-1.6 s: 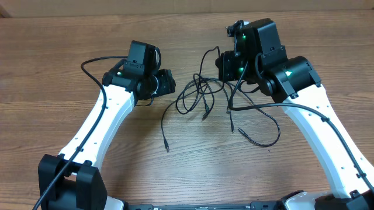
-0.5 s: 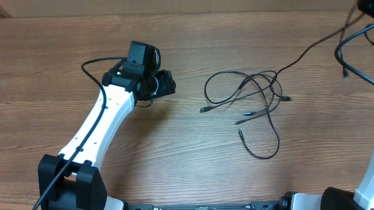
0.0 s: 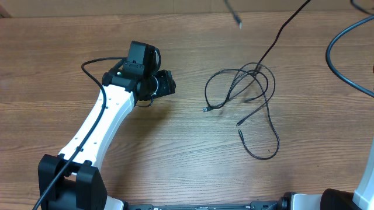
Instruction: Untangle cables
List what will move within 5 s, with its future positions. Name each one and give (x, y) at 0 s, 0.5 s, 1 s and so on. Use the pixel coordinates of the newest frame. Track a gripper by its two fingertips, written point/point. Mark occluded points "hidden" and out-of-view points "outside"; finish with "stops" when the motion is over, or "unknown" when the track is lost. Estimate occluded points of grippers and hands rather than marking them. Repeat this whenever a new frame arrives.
short black cable: (264, 52) (281, 40) (312, 47) (340, 74) (334, 88) (327, 101) (326, 104) stops
long black cable with silver plug: (259, 110) (256, 110) (254, 110) (254, 110) (254, 110) (254, 110) (254, 110) (249, 102) (240, 84) (245, 70) (281, 72)
thin black cable: (238, 91) (237, 94) (237, 96) (237, 96) (237, 96) (237, 96) (237, 96) (236, 94) (231, 98) (229, 100) (233, 99)
robot's left gripper: (160, 89)/(175, 85) (160, 89)/(174, 85) (160, 90)/(174, 86) (160, 90)/(174, 86) (137, 98)/(157, 92) (112, 103)/(134, 92) stops
robot's right gripper: outside outside outside outside (355, 27)/outside (269, 55)/(291, 62) (225, 84)/(242, 86) (221, 74)/(221, 74) outside outside outside

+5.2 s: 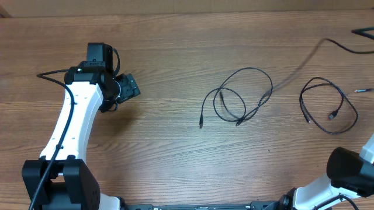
long black cable with silver plug: (301, 75) (296, 77) (291, 79) (288, 81) stops
thin black cable: (236, 98) (235, 98) (234, 98) (233, 99) (233, 99) (233, 99) (233, 99) (231, 99) (226, 98) (222, 98) (226, 100)
robot's right gripper: outside (356, 34)/outside (300, 66)/(322, 81) (264, 85)/(281, 88) (262, 88)/(275, 90) (260, 91)/(273, 93) (262, 91)/(272, 92) (262, 92)/(263, 93) (256, 74)/(256, 74) (213, 83)/(230, 79) (224, 75)/(241, 73)

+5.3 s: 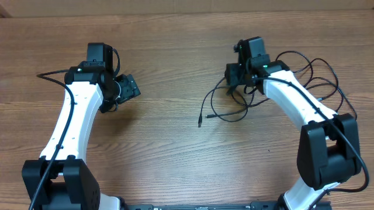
long black cable with silver plug: (288, 81) (288, 81) (288, 81) (288, 81) (288, 81) (288, 81) (288, 81) (288, 81) (288, 81) (289, 80) (299, 76)
robot's right gripper: (229, 74)/(243, 73) (257, 66)/(267, 73) (254, 40)/(267, 46) (241, 40)/(266, 49) (239, 48)/(260, 61) (235, 65)/(251, 78) (236, 61)/(252, 73) (239, 68)/(254, 79) (244, 73)/(249, 77) (246, 76)/(246, 77) (275, 57)/(275, 57)

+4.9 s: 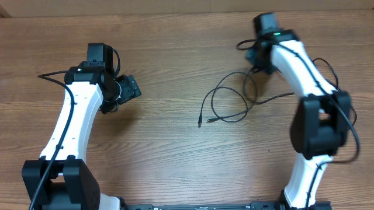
long black cable with silver plug: (293, 78) (323, 68) (323, 75) (319, 83) stops
robot's right gripper: (261, 63)/(261, 63) (365, 47)/(365, 48) outside (323, 53)/(348, 72) (262, 71)/(289, 77) (245, 94)/(270, 102) (246, 102)/(266, 110) (236, 105)/(251, 110) (239, 105)/(245, 106) (239, 106)/(246, 109) (240, 109)/(246, 113)

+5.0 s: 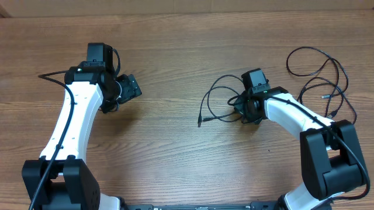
thin black cable: (224, 101) (223, 101) (223, 100) (223, 100) (223, 100) (223, 100) (223, 101) (236, 95) (267, 82) (290, 79) (307, 83)
robot's right gripper: (240, 109)/(246, 113) (242, 111)/(242, 111) (244, 91)/(244, 91) (226, 87)/(238, 87) (201, 111)/(214, 104) (201, 121)/(212, 113) (208, 119)/(208, 118) (210, 102)/(211, 102) (290, 46)/(291, 46) outside (351, 58)/(370, 73)

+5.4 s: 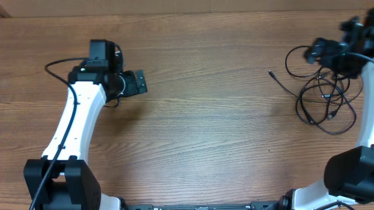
robot's left gripper: (120, 92)/(146, 86) (121, 116)/(151, 117) (115, 113)/(147, 112) (97, 125)/(133, 125) (95, 139)/(131, 138) stops
robot's right gripper: (301, 56)/(330, 64) (260, 67)/(289, 69) (261, 84)/(289, 87) (269, 96)/(299, 98) (268, 97)/(298, 99) (265, 98)/(294, 101) (272, 84)/(304, 82) (277, 106)/(312, 100) (270, 116)/(303, 109) (263, 121)/(294, 115) (269, 118)/(300, 116)

